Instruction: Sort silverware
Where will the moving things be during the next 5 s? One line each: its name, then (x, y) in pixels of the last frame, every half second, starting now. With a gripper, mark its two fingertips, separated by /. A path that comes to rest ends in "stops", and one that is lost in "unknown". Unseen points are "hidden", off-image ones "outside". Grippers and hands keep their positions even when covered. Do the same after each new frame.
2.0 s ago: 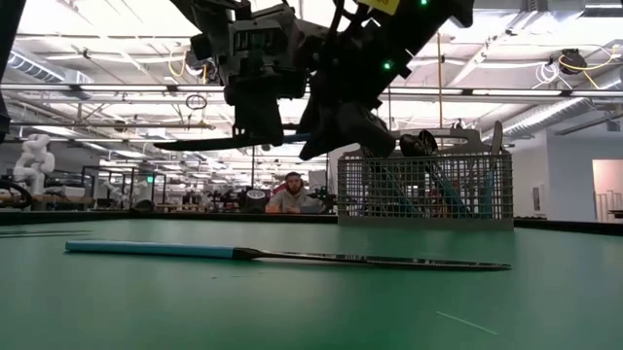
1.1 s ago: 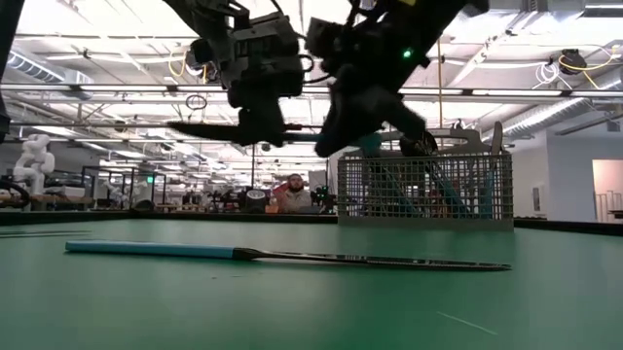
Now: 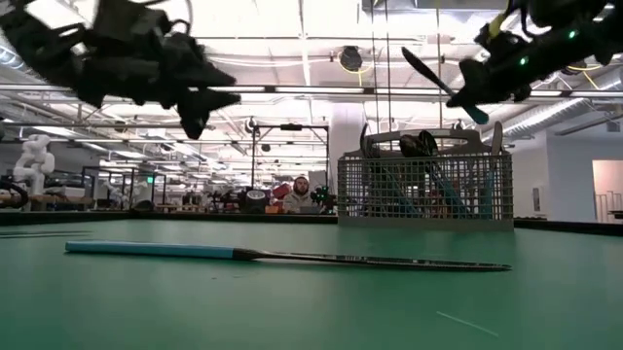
blue-handled knife: (444, 86) (468, 90) (475, 107) (475, 111) (484, 147) (489, 169) stops
robot's left gripper: (240, 99)/(235, 83) (219, 76)/(210, 59) (221, 65)/(210, 48) (221, 64)/(210, 48) (219, 62)/(207, 45) (219, 62)/(207, 45) (217, 61)/(206, 44) (211, 84)/(199, 64) (149, 151)/(141, 135) (63, 178)/(56, 167) (14, 189)/(0, 179)
robot's right gripper: (446, 103)/(446, 103) (464, 110)/(464, 110) (472, 126)/(472, 126) (472, 129)/(472, 129) (472, 129)/(473, 129) (466, 129)/(479, 130) (453, 110)/(466, 113) (410, 50)/(416, 56) (364, 44)/(367, 54) (289, 93)/(296, 102) (221, 109)/(238, 122)

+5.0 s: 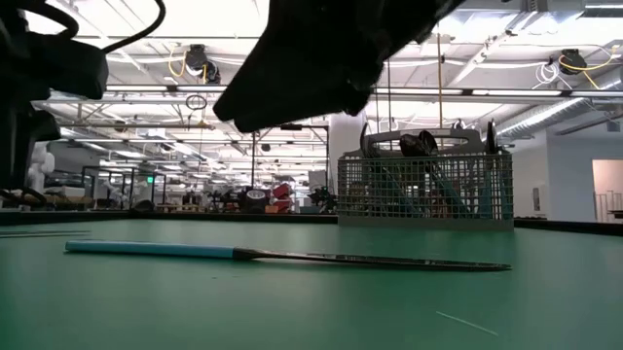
blue-handled knife: (287, 256) (287, 256) (287, 256) (284, 258) (279, 231) (273, 141) (257, 86) (233, 67) (210, 40) (213, 45) (219, 42)
robot's left gripper: (14, 189)/(0, 179) outside outside outside outside (6, 173)/outside (83, 92)/(50, 59) (135, 93)/(134, 57) (150, 81)/(151, 36) (147, 64)/(147, 16) (140, 53)/(138, 19)
robot's right gripper: (221, 109)/(238, 122) (196, 156)/(223, 163) (196, 210)/(227, 213) (218, 260)/(237, 256) (230, 276)/(232, 276) (220, 95)/(221, 96) (237, 80)/(238, 80) (221, 56)/(221, 57) (210, 36)/(210, 36) (211, 44)/(211, 45) (211, 49)/(211, 49)

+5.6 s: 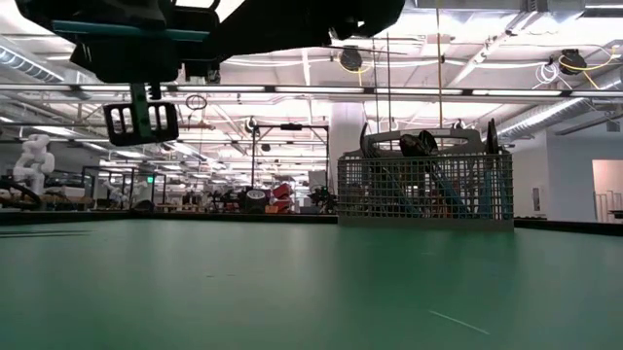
blue-handled knife: (226, 38) (251, 47) (290, 87) (274, 161) (307, 90) (309, 39) (315, 25) (318, 22) (319, 25) (346, 35) (433, 60)
robot's left gripper: (152, 41)/(152, 36) (184, 60)/(183, 55) (239, 89)/(238, 86) (232, 152)/(232, 150) (270, 92)/(271, 91) (284, 45)/(284, 44) (299, 35)/(299, 33) (300, 35)/(300, 33) (300, 37)/(300, 33) (302, 75)/(302, 59) (267, 86)/(267, 70)
robot's right gripper: (209, 45)/(212, 44) outside (313, 56)/(315, 71) (313, 31)/(314, 48) (331, 92)/(333, 98) (368, 66)/(368, 79) (333, 17)/(332, 32) outside/(325, 12) (316, 8)/(316, 10) (328, 17)/(328, 17) (429, 54)/(429, 54)

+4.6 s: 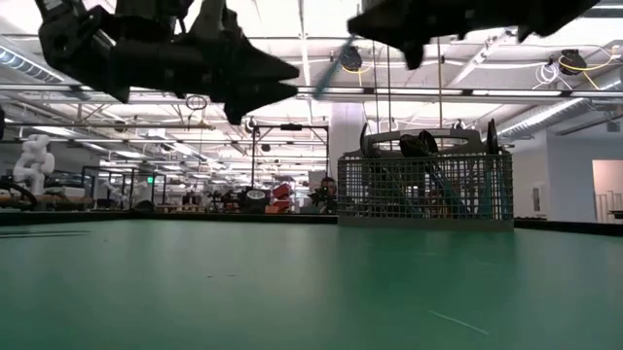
blue-handled knife: (352, 37) (454, 66) (475, 85) (483, 106) (486, 124) (489, 154) (486, 167) stops
robot's left gripper: (298, 86)/(299, 69) (264, 80)/(264, 65) (259, 85)/(260, 68) (258, 90)/(259, 76) (252, 90)/(252, 74) (216, 66)/(211, 45) (198, 62)/(192, 39) (186, 88)/(181, 67) (159, 140)/(155, 123) (102, 185)/(96, 171) outside
robot's right gripper: (343, 24)/(343, 24) (443, 63)/(443, 63) (465, 93)/(465, 93) (474, 115)/(474, 115) (480, 137)/(480, 137) (481, 156)/(482, 156) (477, 152)/(486, 153) (475, 137)/(487, 139) (429, 57)/(434, 70) (400, 6)/(398, 26) (358, 50)/(356, 67)

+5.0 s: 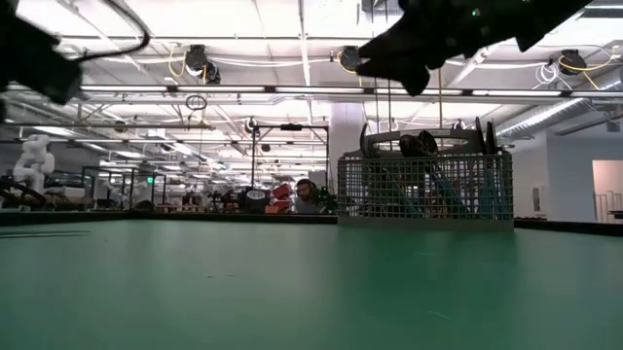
blue-handled knife: (12, 233) (12, 233) (12, 233) (12, 233) (12, 234) (27, 223) (81, 201) (216, 220) (324, 235) stops
robot's left gripper: outside outside outside outside outside outside (61, 182)/(59, 181) (238, 93)/(238, 92) (251, 98)/(251, 98) (240, 144)/(238, 142) (240, 158)/(238, 150)
robot's right gripper: (358, 50)/(356, 67) (355, 61)/(353, 77) (356, 60)/(353, 77) (356, 62)/(353, 77) (355, 65)/(353, 80) (355, 65)/(353, 80) (356, 67)/(354, 83) (335, 43)/(335, 65) (335, 70)/(335, 89) (342, 147)/(333, 152) (328, 202)/(318, 204)

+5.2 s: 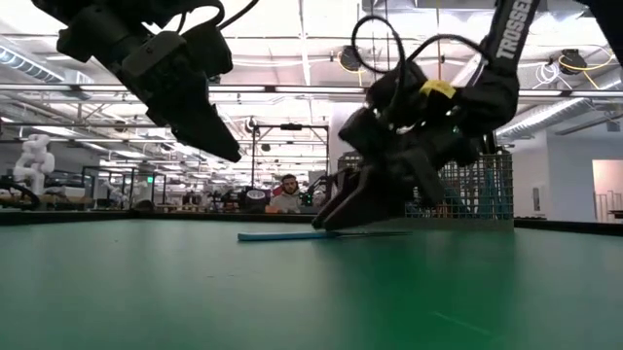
blue-handled knife: (324, 235) (335, 235) (348, 192) (368, 141) (403, 89) (448, 72) (477, 83) (484, 97) (489, 115) (490, 139) (491, 163)
robot's left gripper: (238, 159)/(236, 151) (234, 162)/(231, 154) (233, 161)/(229, 152) (227, 129)/(223, 119) (208, 132)/(204, 122) (215, 124)/(210, 116) (216, 122)/(211, 115) (216, 122)/(212, 115) (219, 124)/(217, 118) stops
robot's right gripper: (323, 223)/(313, 223) (341, 262)/(340, 262) (336, 218)/(335, 218) (361, 150)/(361, 150) (389, 85)/(389, 85) (444, 79)/(444, 79) (483, 84)/(482, 84) (492, 92)/(491, 92) (494, 116)/(493, 116) (498, 144)/(496, 144) (502, 152)/(493, 153)

